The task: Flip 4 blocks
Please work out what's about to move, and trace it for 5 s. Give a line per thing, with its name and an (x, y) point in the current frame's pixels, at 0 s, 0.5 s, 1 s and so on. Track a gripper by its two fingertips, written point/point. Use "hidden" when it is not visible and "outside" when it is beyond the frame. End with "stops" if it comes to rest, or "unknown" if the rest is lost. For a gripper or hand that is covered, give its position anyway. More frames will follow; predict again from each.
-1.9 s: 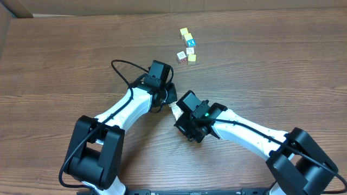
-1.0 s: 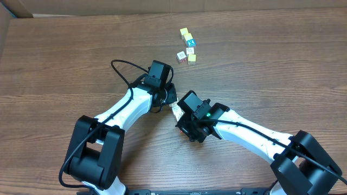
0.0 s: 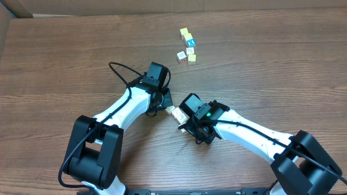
robot's left gripper: (162, 104)/(163, 104) (157, 110)/(157, 110) (160, 110)/(160, 110) (164, 112)/(164, 111) (166, 112)/(166, 112) (166, 112)/(166, 112) (162, 107)/(162, 107) (156, 93)/(156, 93) (149, 93)/(149, 93) stops
robot's right gripper: (196, 132)/(196, 132) (195, 114)/(195, 114) (195, 106)/(195, 106) (196, 106)/(196, 106) (196, 106)/(196, 106) (195, 106)/(196, 106) (201, 114)/(201, 114) (182, 127)/(182, 127) (178, 135)/(178, 135) (181, 133)/(181, 133) (184, 130)/(184, 130)

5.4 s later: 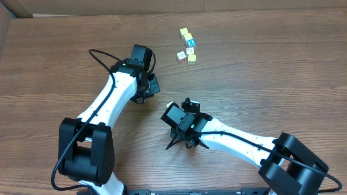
robot's left gripper: (149, 93)/(149, 93) (154, 92)/(154, 92) (163, 95)/(163, 95) (167, 97)/(167, 97) (167, 100)/(167, 100) (166, 101)/(166, 101) (169, 99)/(169, 99) (171, 98)/(171, 98) (170, 95)/(170, 95) (166, 95)/(166, 95) (168, 102)/(168, 102)
robot's right gripper: (182, 129)/(182, 129) (191, 119)/(191, 119) (197, 129)/(197, 129) (195, 133)/(195, 133) (194, 133)/(194, 133) (191, 131)/(191, 131) (189, 131)/(189, 131) (188, 132)/(188, 132) (189, 135)/(189, 135) (192, 132)/(192, 132) (193, 131)/(193, 131)

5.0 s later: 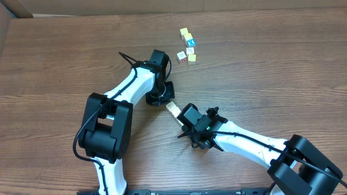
wooden block with square picture: (171, 107) (174, 105) (177, 105) stops
robot's left gripper: (168, 102)/(168, 102) (170, 100)/(170, 100) (176, 99)/(176, 99) (176, 99)/(176, 99) (167, 88)/(167, 88) (161, 103)/(161, 103) (168, 107)/(168, 107) (171, 109)/(171, 109) (172, 111)/(172, 111) (173, 93)/(173, 93) (176, 97)/(176, 97)
robot's right gripper: (193, 131)/(193, 131) (190, 130)/(190, 130) (185, 134)/(185, 134) (186, 135)/(186, 135) (191, 131)/(191, 131) (207, 104)/(207, 104) (195, 105)/(195, 105) (195, 106)/(196, 106) (196, 106)/(197, 106) (196, 105)/(196, 105) (201, 104)/(201, 104)

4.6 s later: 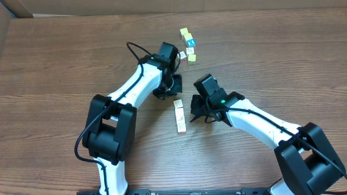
robot's left gripper: (175, 93)/(175, 93) (177, 98)/(177, 98) (178, 100)/(178, 100) (177, 91)/(177, 91) (135, 78)/(139, 75) (112, 84)/(135, 72) stops
robot's right gripper: (197, 106)/(197, 106) (201, 104)/(202, 104) (201, 104)/(202, 105) (201, 104)/(206, 105) (210, 93)/(229, 93) (231, 82)/(257, 85) (232, 82)/(257, 85) (232, 81)/(257, 85) (235, 73)/(262, 77) (253, 59)/(284, 64) (277, 69)/(312, 72)

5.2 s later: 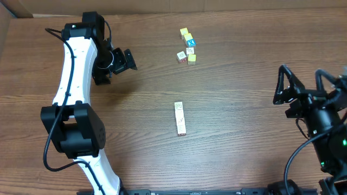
robot's left gripper: (112, 82)/(135, 69) (112, 82)/(135, 69) (112, 82)/(135, 69) (112, 82)/(135, 69) (112, 82)/(135, 69) (112, 82)/(135, 69) (112, 82)/(135, 69) (112, 82)/(135, 69) (105, 74)/(130, 61) (75, 100)/(108, 86) (89, 130)/(118, 115)
robot's right gripper: (283, 67)/(318, 69) (289, 93)/(328, 82) (283, 124)/(327, 111) (262, 115)/(299, 103) (246, 115)/(275, 107) stops

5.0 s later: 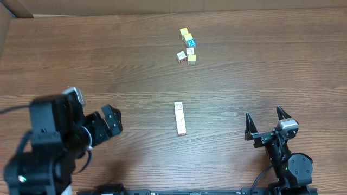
robot's left gripper: (89, 130)/(118, 115) (99, 114)/(122, 103) (83, 101)/(113, 109) (82, 106)/(112, 115) (87, 107)/(116, 117) (93, 106)/(120, 112) (105, 112)/(130, 111) (105, 114)/(133, 115) stops

